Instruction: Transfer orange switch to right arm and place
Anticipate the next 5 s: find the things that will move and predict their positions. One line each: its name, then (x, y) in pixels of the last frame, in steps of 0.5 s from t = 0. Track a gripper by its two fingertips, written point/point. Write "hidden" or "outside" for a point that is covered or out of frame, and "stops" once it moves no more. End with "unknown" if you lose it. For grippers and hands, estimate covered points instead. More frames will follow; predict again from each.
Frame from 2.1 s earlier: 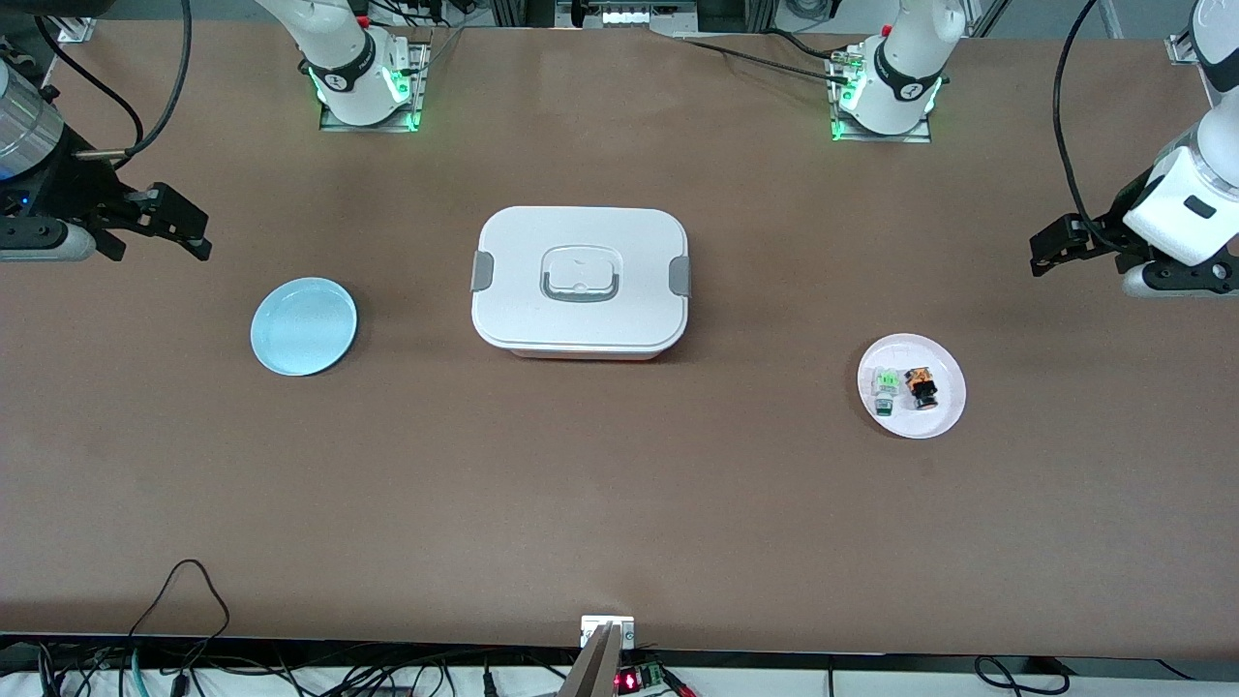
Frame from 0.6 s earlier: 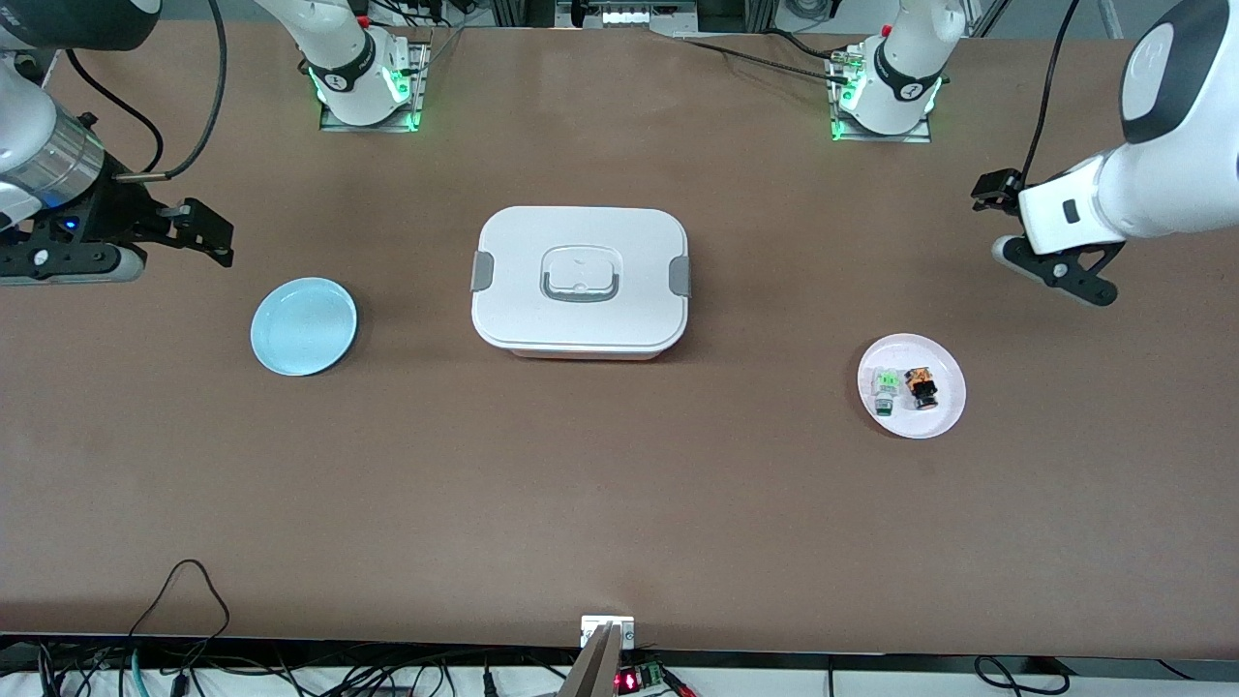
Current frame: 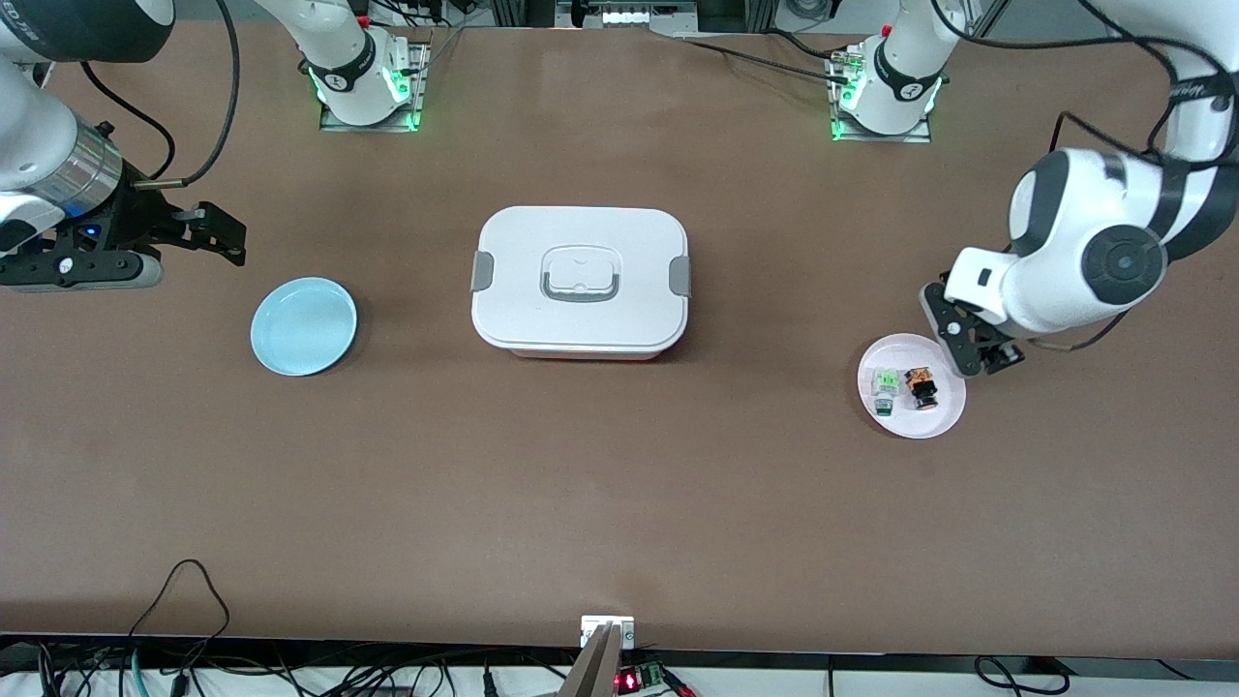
orange and black switch: (922, 387) (922, 387) (922, 387) (922, 387) (922, 387) (922, 387) hidden hidden (810, 311) (726, 248) (642, 203)
robot's left gripper: (944, 301)/(970, 355) (927, 343)/(937, 394) (928, 359)/(940, 408) (920, 362)/(931, 410) (918, 362)/(928, 409) (917, 371)/(924, 407) (943, 363)/(956, 401) (892, 336)/(921, 370) (791, 298)/(816, 338) (716, 211)/(724, 266) (620, 169)/(627, 230)
robot's right gripper: (160, 262)/(238, 259) (161, 262)/(239, 260) (158, 261)/(236, 260) (161, 261)/(238, 260) (163, 262)/(239, 260) (164, 262)/(241, 260) (171, 264)/(247, 262) (210, 261)/(279, 255) (324, 231)/(361, 208) (382, 189)/(382, 152) (479, 193)/(464, 171)

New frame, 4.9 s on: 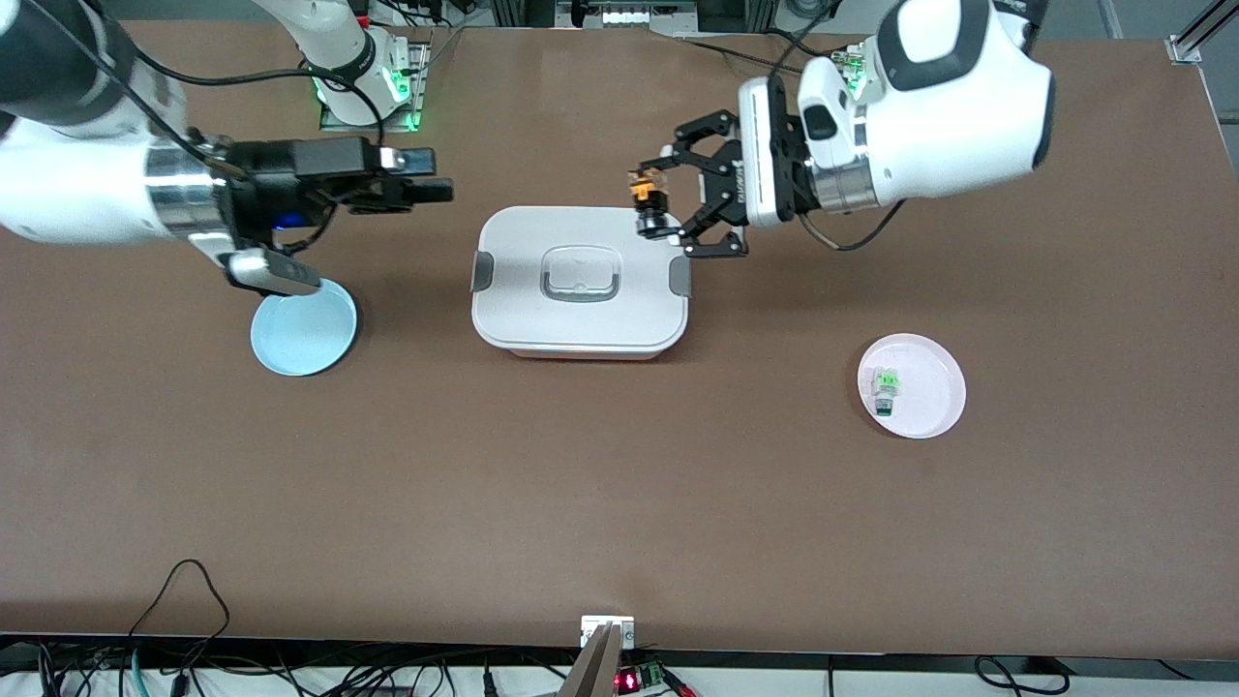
orange and black switch: (647, 203) (624, 200) (610, 197) (610, 197) (610, 198) (610, 199) (610, 199) (609, 200) (604, 201) (542, 239) (452, 274)
robot's left gripper: (643, 173)/(648, 232) (601, 165)/(611, 226) (601, 165)/(611, 227) (600, 165)/(611, 227) (600, 165)/(611, 227) (601, 166)/(611, 227) (602, 167)/(612, 229) (606, 154)/(620, 237) (661, 153)/(666, 237) (694, 178)/(713, 254) (759, 216)/(797, 273)
robot's right gripper: (454, 189)/(439, 163) (546, 187)/(530, 172) (587, 186)/(570, 178) (621, 173)/(602, 165) (624, 196)/(606, 192) (631, 202)/(620, 200) (633, 203)/(625, 201) (632, 203)/(624, 201) (628, 207)/(620, 206) (554, 251)/(557, 243) (452, 282)/(467, 269)

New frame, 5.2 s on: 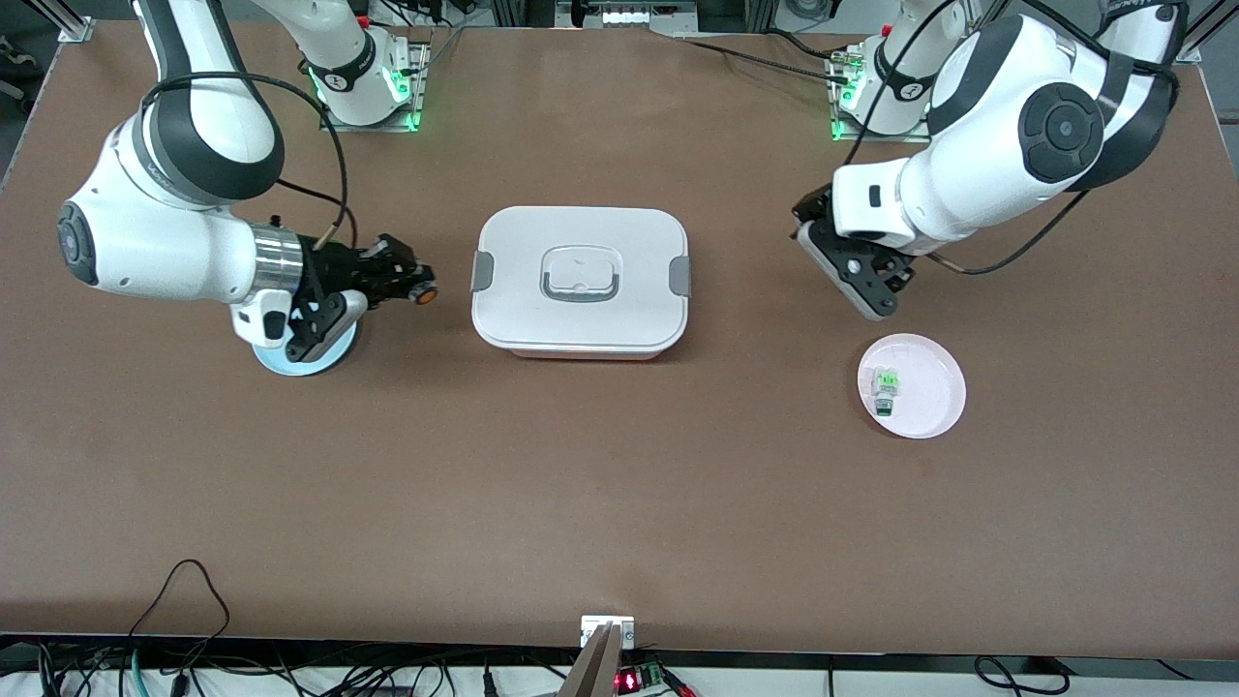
orange and black switch: (418, 287) (376, 303) (334, 319) (308, 330) stops
robot's left gripper: (800, 236)/(846, 286) (903, 246)/(967, 282) (987, 256)/(1061, 279) (1051, 251)/(1134, 265) (1033, 252)/(1111, 265) stops
robot's right gripper: (410, 292)/(426, 276) (315, 322)/(329, 300) (315, 340)/(325, 319) (298, 345)/(306, 325) (299, 349)/(310, 319) (283, 370)/(308, 322) (233, 369)/(277, 325) (188, 308)/(254, 283) (123, 243)/(202, 235) (63, 213)/(145, 212) (68, 214)/(150, 213)

